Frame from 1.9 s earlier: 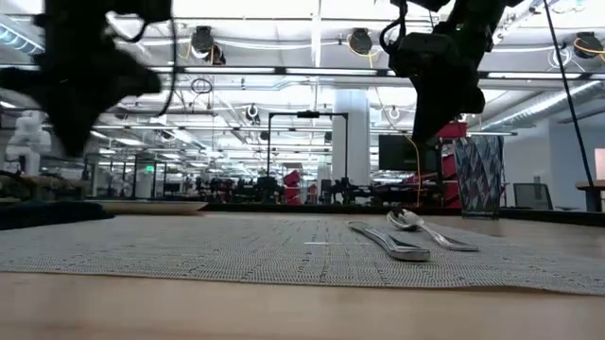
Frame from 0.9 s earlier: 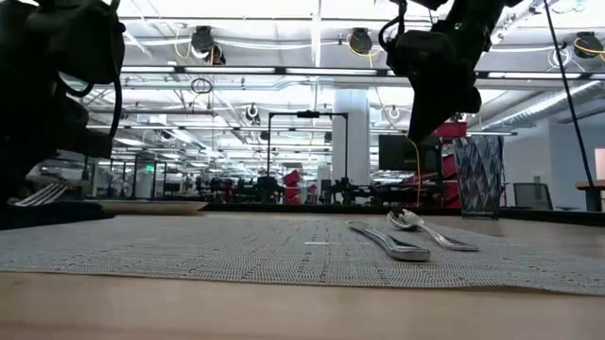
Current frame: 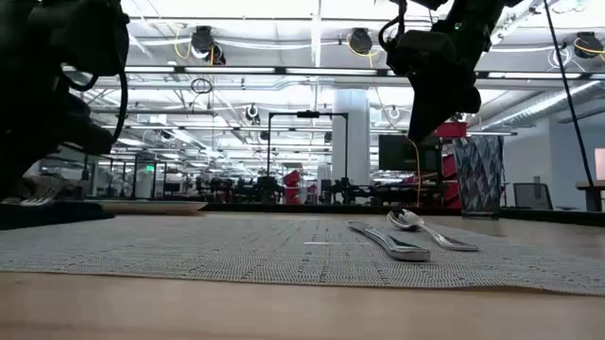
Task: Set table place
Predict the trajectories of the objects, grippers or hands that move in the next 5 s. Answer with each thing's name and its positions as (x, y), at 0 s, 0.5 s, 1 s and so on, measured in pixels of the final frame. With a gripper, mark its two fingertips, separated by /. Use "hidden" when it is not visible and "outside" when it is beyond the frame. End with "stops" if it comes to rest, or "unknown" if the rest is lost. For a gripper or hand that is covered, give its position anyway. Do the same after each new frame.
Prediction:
gray woven placemat: (282, 247) (282, 247) (282, 247) (282, 247) (288, 248) (294, 249) (308, 252) (310, 252) (315, 251) (321, 250) (325, 249)
silver table knife: (387, 241) (387, 241) (387, 241) (387, 241) (396, 242) (406, 243) (427, 246) (431, 246) (456, 245) (487, 244) (509, 242)
silver spoon: (430, 231) (430, 231) (430, 231) (430, 231) (439, 232) (448, 232) (469, 235) (472, 235) (489, 235) (512, 234) (526, 233)
left gripper: (0, 202)/(5, 196) (0, 195)/(12, 193) (136, 163)/(145, 161) (176, 198)/(181, 197) (178, 211)/(184, 210) (180, 223)/(186, 222) (191, 224)/(198, 223) (193, 224)/(199, 223) (206, 224)/(212, 223) (222, 224)/(228, 224) (232, 224)/(239, 224)
right gripper: (408, 140)/(415, 142) (408, 140)/(415, 142) (421, 132)/(428, 135) (440, 155)/(454, 160) (479, 193)/(500, 200) (518, 231)/(545, 240) (586, 243)/(597, 250) (531, 202)/(554, 211) (542, 206)/(561, 215) (577, 225)/(585, 233) (603, 233)/(603, 241)

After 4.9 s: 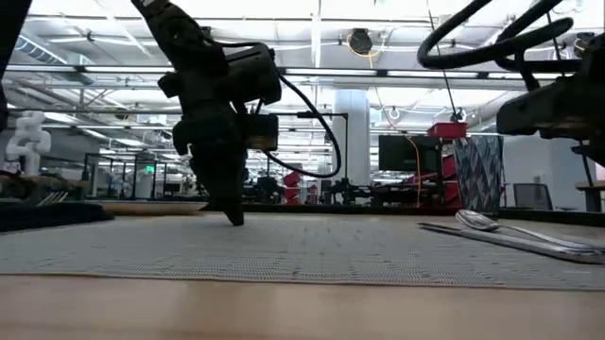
gray woven placemat: (326, 249) (318, 247) (310, 245) stops
silver table knife: (512, 243) (494, 241) (475, 238) stops
silver spoon: (529, 233) (513, 231) (496, 229) stops
blue and white plate: (145, 208) (145, 208) (145, 208) (145, 208) (145, 208) (145, 208) (145, 208) (145, 208) (145, 208) (169, 208) (206, 209)
left gripper: (234, 225)/(241, 225) (224, 223)/(230, 223) (213, 220)/(220, 220) (204, 177)/(210, 176) (183, 155)/(188, 155) (166, 166)/(171, 166) (160, 178)/(165, 178) (160, 188)/(165, 187) (162, 198)/(168, 197) (192, 206)/(200, 205) (243, 187)/(250, 186)
right gripper: (603, 240)/(603, 247) (596, 208)/(603, 213) (587, 175)/(603, 179) (486, 148)/(499, 152) (378, 142)/(386, 145) (359, 82)/(366, 82) (351, 72)/(359, 71) (337, 105)/(344, 106) (327, 132)/(332, 134) (330, 134)/(336, 136) (334, 136)/(341, 138)

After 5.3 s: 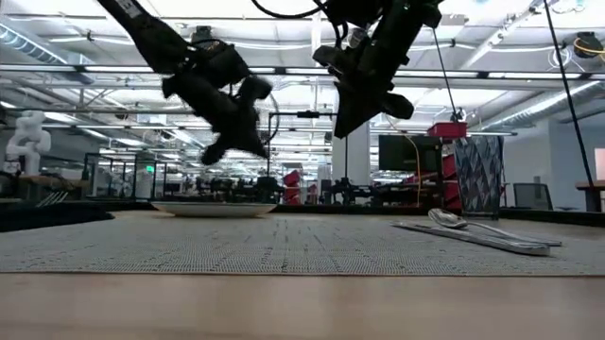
gray woven placemat: (308, 245) (308, 245) (308, 245) (308, 245) (308, 245) (309, 246) (310, 252) (308, 259) stops
silver table knife: (472, 238) (472, 238) (472, 238) (472, 238) (472, 238) (478, 239) (505, 242) (518, 243) stops
silver spoon: (493, 229) (493, 229) (493, 229) (493, 229) (493, 229) (497, 229) (519, 231) (532, 231) stops
blue and white plate: (214, 209) (214, 209) (214, 209) (215, 209) (226, 209) (249, 206) (269, 194) (265, 171) (231, 189) (236, 212) (256, 208)
left gripper: (264, 158)/(268, 156) (178, 188)/(185, 184) (161, 197)/(171, 188) (155, 209)/(168, 195) (168, 210)/(182, 197) (191, 205)/(194, 196) (209, 186)/(214, 180) (208, 156)/(216, 151) (189, 169)/(203, 162) (191, 199)/(205, 193) (217, 185)/(228, 178)

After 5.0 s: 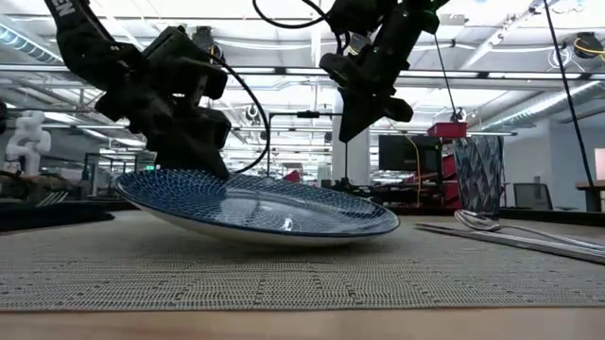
blue and white plate: (256, 208) (258, 217) (255, 223) stops
diamond-patterned drinking glass: (479, 177) (479, 177) (479, 177) (479, 177) (479, 177) (479, 177) (480, 177) (463, 172) (448, 170) (435, 169) (430, 170)
left gripper: (217, 185)/(228, 178) (223, 192)/(233, 174) (231, 185)/(236, 169) (225, 189)/(231, 173) (223, 190)/(229, 174) (223, 190)/(229, 175) (217, 193)/(225, 179) (216, 194)/(223, 181) stops
right gripper: (338, 140)/(346, 143) (338, 140)/(346, 143) (338, 140)/(346, 143) (399, 130)/(405, 131) (438, 128)/(448, 128) (454, 127)/(469, 128) (464, 160)/(476, 160) (444, 159)/(450, 158) (430, 152)/(437, 152) (417, 145)/(425, 146) (411, 138)/(420, 142)

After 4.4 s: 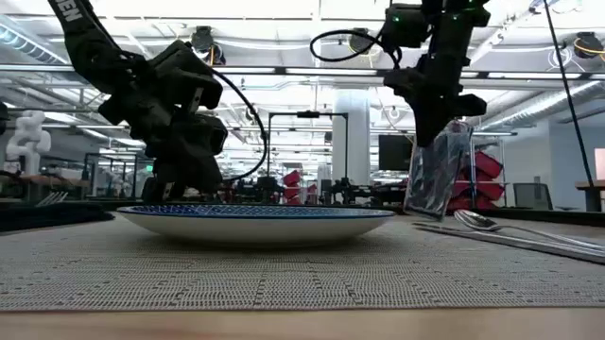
diamond-patterned drinking glass: (436, 169) (431, 170) (425, 170) (422, 170) stops
left gripper: (216, 194)/(223, 181) (214, 195)/(222, 184) (212, 196)/(220, 186) (195, 203)/(206, 195) (178, 210)/(191, 203) (178, 212)/(192, 206) (180, 215)/(195, 209) (168, 209)/(178, 205) (151, 214)/(159, 212) (153, 220)/(161, 219) (164, 219)/(171, 218)
right gripper: (419, 146)/(426, 147) (412, 140)/(421, 143) (406, 133)/(416, 138) (433, 109)/(442, 113) (461, 84)/(469, 88) (527, 129)/(538, 132) (585, 183)/(589, 187) (603, 222)/(603, 226) (603, 234)/(603, 238) stops

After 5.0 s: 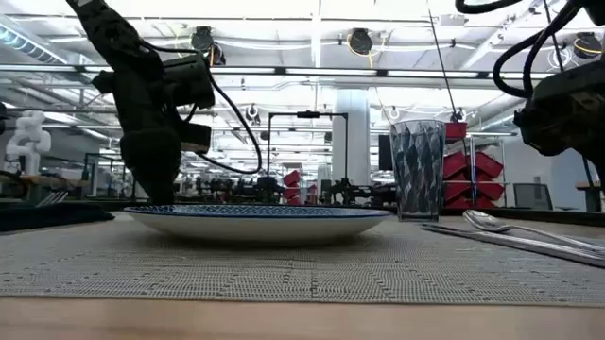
left gripper: (164, 219)/(171, 218) (169, 207)/(176, 206) (175, 195)/(181, 195) (185, 190)/(191, 189) (195, 184)/(201, 183) (201, 182)/(208, 181) (202, 182)/(209, 180) (202, 182)/(209, 180) (202, 182)/(209, 180) (212, 177)/(219, 175) (258, 152)/(266, 148)
right gripper: (603, 236)/(603, 241) (598, 213)/(603, 217) (592, 190)/(603, 194) (530, 192)/(543, 195) (469, 194)/(480, 197) (441, 201)/(451, 204) (428, 210)/(437, 213) (427, 217)/(436, 221) (427, 218)/(437, 221) (433, 212)/(442, 213) (441, 186)/(449, 188)

